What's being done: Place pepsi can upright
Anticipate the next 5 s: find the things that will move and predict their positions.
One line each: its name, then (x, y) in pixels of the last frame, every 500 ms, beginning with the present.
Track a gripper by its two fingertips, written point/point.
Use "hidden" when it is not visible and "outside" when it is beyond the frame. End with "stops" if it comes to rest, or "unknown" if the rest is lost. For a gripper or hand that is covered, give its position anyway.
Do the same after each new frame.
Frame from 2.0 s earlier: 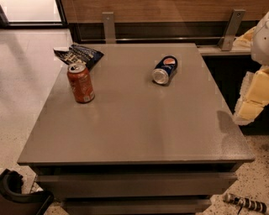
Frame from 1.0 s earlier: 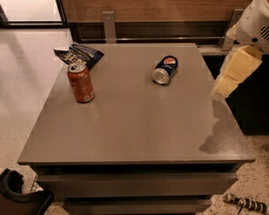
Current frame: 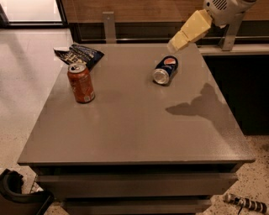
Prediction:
robot gripper with yellow fingers: (171, 49)/(221, 27) (166, 40)/(223, 30) (164, 37)/(224, 31) (160, 37)/(221, 33) (150, 38)/(212, 39) (147, 40)/(208, 43) (147, 43)/(204, 47) (146, 49)/(200, 53) (147, 54)/(198, 59) (146, 53)/(199, 62) (144, 56)/(194, 67)

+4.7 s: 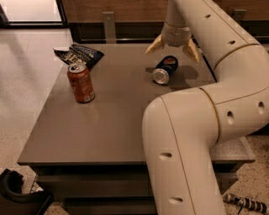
blue Pepsi can: (165, 70) (165, 70) (164, 69) (163, 68) (163, 68) (166, 66) (174, 63) (193, 60) (205, 53) (213, 43) (211, 26)
robot gripper with yellow fingers: (146, 53)/(198, 63) (142, 57)/(192, 69) (145, 61)/(185, 70) (152, 64)/(178, 70) (154, 66)/(175, 70) (156, 64)/(177, 69) (163, 61)/(185, 66) (182, 57)/(203, 62) (193, 48)/(215, 54) (199, 37)/(221, 42) (196, 22)/(211, 23)

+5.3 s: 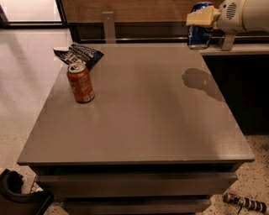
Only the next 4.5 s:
blue Pepsi can: (201, 26) (188, 30) (180, 32) (177, 32) (175, 32) (168, 42) (163, 50) (165, 55) (167, 59) (169, 64)
robot gripper with yellow fingers: (187, 21)/(201, 18) (175, 27)/(187, 21) (166, 32)/(178, 23) (164, 35)/(176, 22) (162, 35)/(174, 21) (156, 44)/(168, 31) (153, 52)/(164, 40) (155, 56)/(166, 45) (157, 60)/(169, 49) (159, 65)/(171, 52)

